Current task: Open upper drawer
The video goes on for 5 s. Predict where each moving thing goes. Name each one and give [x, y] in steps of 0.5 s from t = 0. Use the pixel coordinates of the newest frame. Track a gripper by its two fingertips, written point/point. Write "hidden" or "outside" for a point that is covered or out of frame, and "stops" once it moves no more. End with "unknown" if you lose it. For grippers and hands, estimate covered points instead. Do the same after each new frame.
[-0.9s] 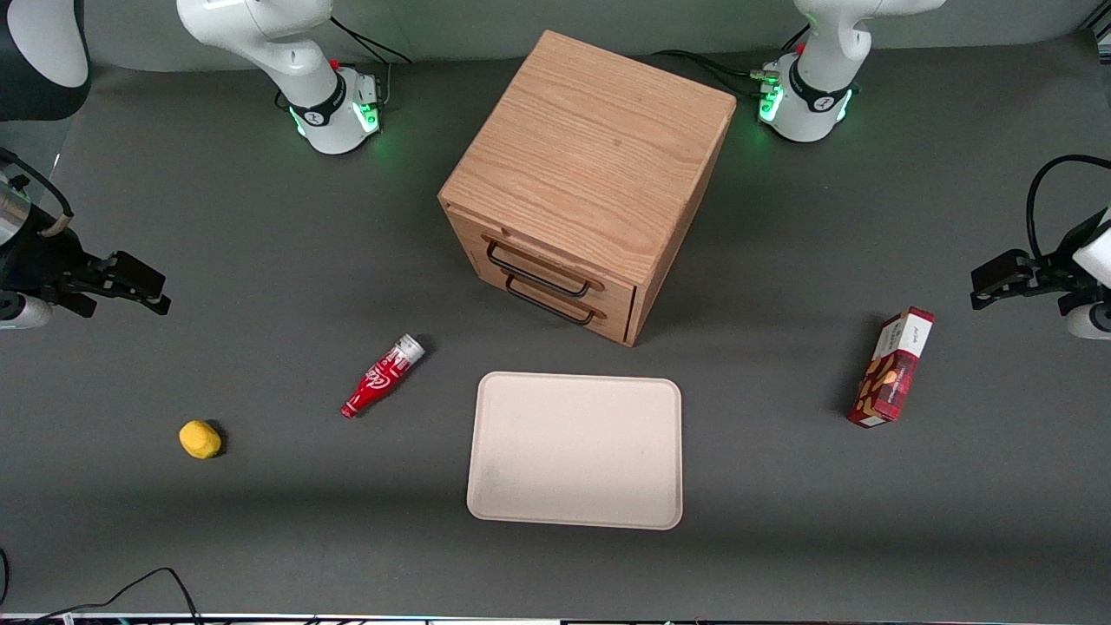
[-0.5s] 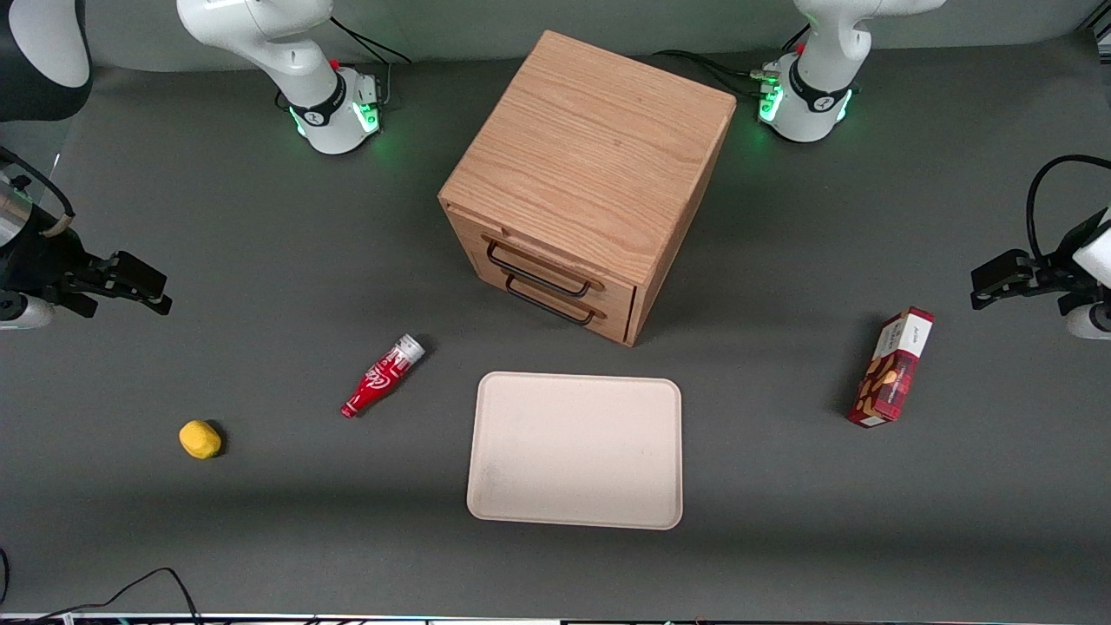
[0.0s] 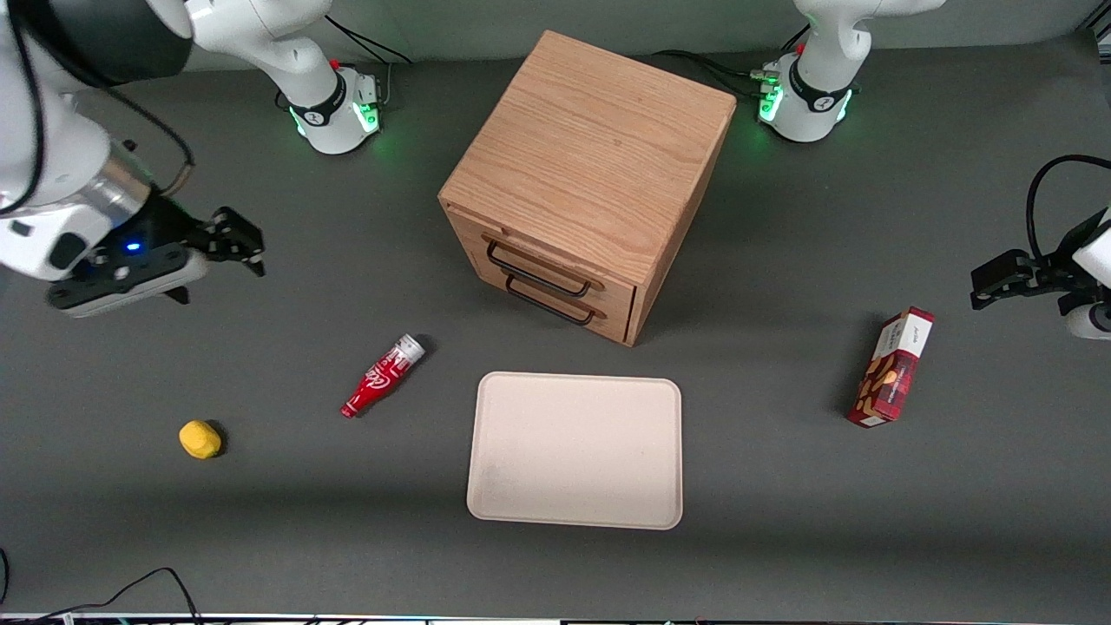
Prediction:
upper wooden drawer with black handle: [581, 193] [581, 193] [581, 193] [581, 193] [581, 193] [577, 202] [557, 240] [534, 282] [513, 316] [505, 330] [510, 327]
gripper: [192, 297]/[262, 272] [337, 275]/[393, 234] [444, 284]/[481, 234] [489, 315]/[517, 263] [508, 318]/[532, 266] [514, 331]/[536, 279] [489, 368]/[512, 315] [449, 424]/[478, 371] [412, 470]/[447, 417] [405, 477]/[441, 425] [412, 465]/[455, 418]

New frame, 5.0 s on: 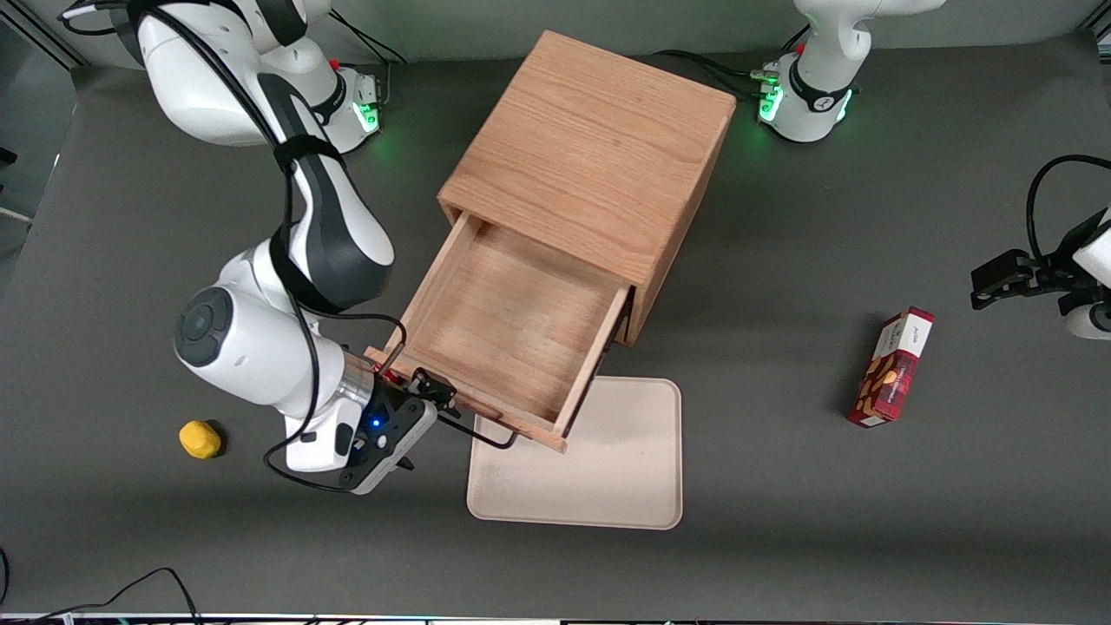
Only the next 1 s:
gripper: [412, 464]/[455, 417] [396, 440]/[443, 397] [222, 382]/[286, 362]

